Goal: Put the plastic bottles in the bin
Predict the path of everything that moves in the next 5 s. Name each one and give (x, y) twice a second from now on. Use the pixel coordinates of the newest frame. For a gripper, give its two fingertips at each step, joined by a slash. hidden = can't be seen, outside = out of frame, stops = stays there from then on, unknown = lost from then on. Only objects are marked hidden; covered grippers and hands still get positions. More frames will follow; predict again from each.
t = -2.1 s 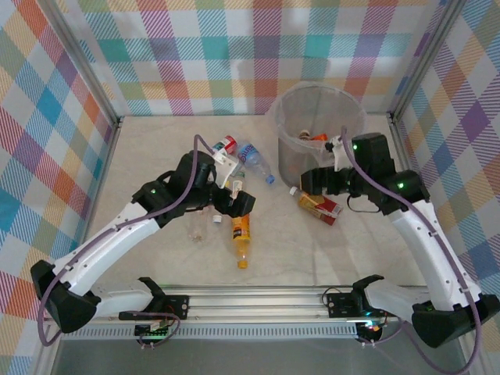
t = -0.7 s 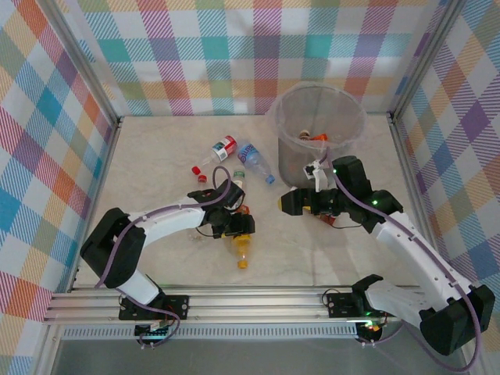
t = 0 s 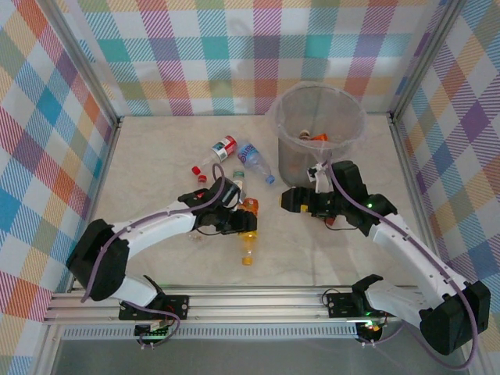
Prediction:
orange drink bottle: (248, 230) (256, 227) (264, 223) (277, 195) (290, 160) (306, 130) (330, 115) (339, 110) (327, 121) (324, 125) (321, 129)
robot's left gripper: (242, 229)/(255, 228) (257, 222)/(267, 222) (262, 221)/(271, 221) (259, 219)/(274, 220) (245, 201)/(261, 212) (242, 201)/(259, 212) (239, 199)/(257, 211) (239, 201)/(257, 214) (238, 199)/(255, 214) (220, 174)/(242, 192) (212, 169)/(236, 186)
robot's right gripper: (280, 202)/(298, 206) (272, 196)/(287, 204) (262, 198)/(274, 205) (264, 199)/(273, 204) (289, 149)/(296, 155) (317, 98)/(323, 107) (346, 73)/(355, 83) (346, 89)/(359, 94) (319, 102)/(334, 99) (316, 115)/(331, 110) (311, 124)/(330, 118)

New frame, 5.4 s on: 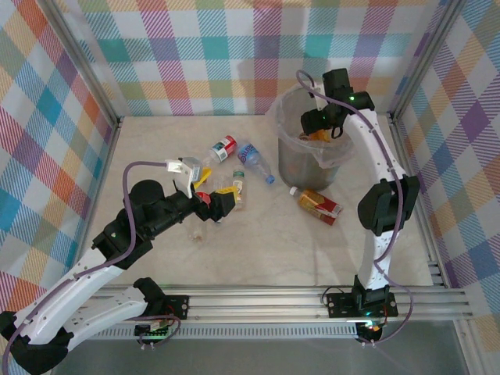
clear bottle with green label: (238, 190) (238, 190) (238, 190) (238, 190) (238, 190) (238, 190) (238, 190) (239, 190) (242, 190) (248, 188) (260, 188)
cola bottle with red label: (199, 210) (199, 210) (199, 210) (199, 210) (199, 210) (199, 210) (196, 210) (184, 210) (165, 209) (148, 209) (133, 209)
robot's left gripper: (212, 171)/(236, 188) (211, 174)/(235, 191) (211, 175)/(235, 191) (211, 177)/(235, 193) (199, 187)/(227, 199) (211, 195)/(239, 200) (226, 196)/(250, 198) (227, 195)/(249, 195) (233, 197)/(248, 197) (241, 192)/(255, 191) (253, 202)/(262, 201)
robot's right gripper: (309, 125)/(331, 118) (308, 120)/(321, 116) (307, 117)/(321, 115) (307, 115)/(326, 112) (309, 130)/(331, 127) (299, 171)/(320, 168) (292, 190)/(309, 190) (298, 188)/(317, 193) (297, 189)/(316, 194) (290, 189)/(306, 198) (282, 181)/(294, 192)

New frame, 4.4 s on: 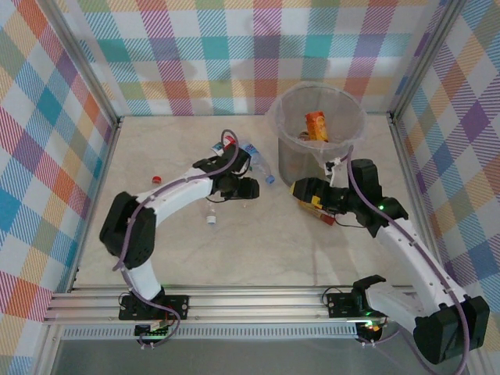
clear bottle with green label: (245, 188) (259, 188) (264, 185) (270, 181) (277, 171) (285, 159) (300, 125) (307, 107) (306, 109) (305, 122) hidden
cola bottle with red label: (151, 209) (134, 209) (127, 209) (119, 209) (121, 209) (126, 209) hidden hidden hidden hidden (136, 209)
robot's left gripper: (240, 194)/(254, 193) (251, 200)/(260, 200) (261, 198)/(267, 197) (264, 195)/(268, 193) (263, 194)/(269, 191) (250, 188)/(260, 193) (223, 183)/(241, 198) (213, 184)/(233, 200) (205, 186)/(227, 202) (203, 185)/(226, 201) (189, 187)/(217, 198)
robot's right gripper: (291, 190)/(308, 198) (284, 182)/(296, 192) (273, 178)/(283, 189) (266, 175)/(273, 185) (267, 174)/(272, 182) (275, 168)/(282, 173) (299, 125)/(315, 126) (308, 90)/(327, 91) (300, 103)/(317, 105) (289, 111)/(310, 117) (297, 112)/(322, 118)

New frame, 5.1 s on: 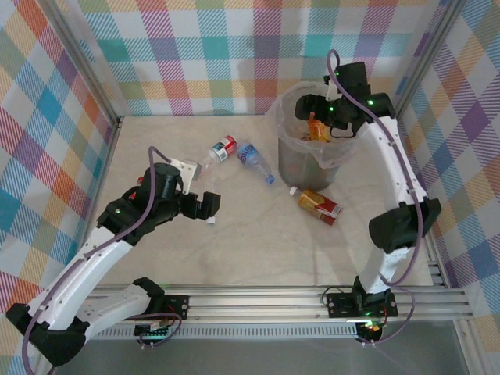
cola bottle with red label: (136, 209) (139, 210) (142, 210) (145, 209) (158, 206) (200, 188) (242, 171) (263, 169) (286, 157) (316, 127) (335, 99)
robot's left gripper: (186, 188)/(215, 197) (147, 190)/(177, 184) (127, 207)/(155, 196) (136, 216)/(159, 210) (144, 220)/(158, 216) (188, 191)/(199, 188) (243, 184)/(249, 184) (266, 187)/(271, 187) (261, 180)/(273, 182) (238, 167)/(253, 180) (231, 176)/(249, 188)
robot's right gripper: (299, 111)/(325, 117) (295, 121)/(320, 122) (280, 147)/(294, 144) (279, 159)/(291, 156) (279, 163)/(291, 161) (277, 164)/(289, 168) (261, 165)/(272, 170) (256, 161)/(266, 165) (263, 157)/(273, 159) (309, 115)/(324, 116) (329, 85)/(348, 84)

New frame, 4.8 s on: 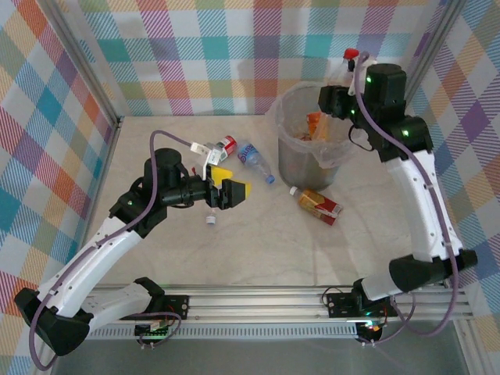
cola bottle with red label: (334, 102) (336, 95) (334, 103) (332, 112) (330, 120) stops
robot's left gripper: (233, 175)/(250, 187) (230, 178)/(248, 190) (231, 183)/(249, 194) (232, 184)/(250, 196) (230, 186)/(249, 198) (233, 187)/(253, 198) (235, 190)/(254, 202) (235, 192)/(254, 204) stops
robot's right gripper: (326, 92)/(344, 92) (331, 84)/(349, 82) (326, 106)/(343, 103) (323, 119)/(345, 115) (328, 106)/(356, 104) (324, 162)/(352, 160) (315, 196)/(340, 200) (323, 191)/(346, 199) (315, 195)/(337, 202) (308, 206)/(332, 211) (312, 199)/(338, 202)

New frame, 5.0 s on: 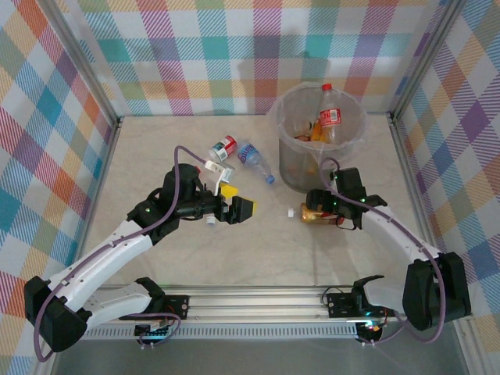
tea bottle with gold and red label: (318, 213) (319, 213) (317, 214) (313, 218) (308, 222) (304, 223) (302, 223) (299, 205) (296, 170) (294, 134) (298, 108)
robot's left gripper: (238, 192)/(256, 204) (238, 192)/(256, 205) (238, 192)/(256, 205) (238, 192)/(255, 205) (237, 192)/(255, 205) (238, 192)/(255, 205) (237, 192)/(254, 205) (236, 194)/(254, 204) (239, 195)/(256, 202) (233, 182)/(249, 193) (225, 175)/(243, 189)
robot's right gripper: (312, 199)/(338, 203) (318, 195)/(345, 201) (315, 194)/(341, 198) (306, 201)/(330, 204) (297, 215)/(321, 218) (299, 233)/(324, 234) (292, 236)/(315, 233) (294, 236)/(313, 233) (283, 220)/(300, 217) (275, 170)/(293, 166) (298, 115)/(317, 114)

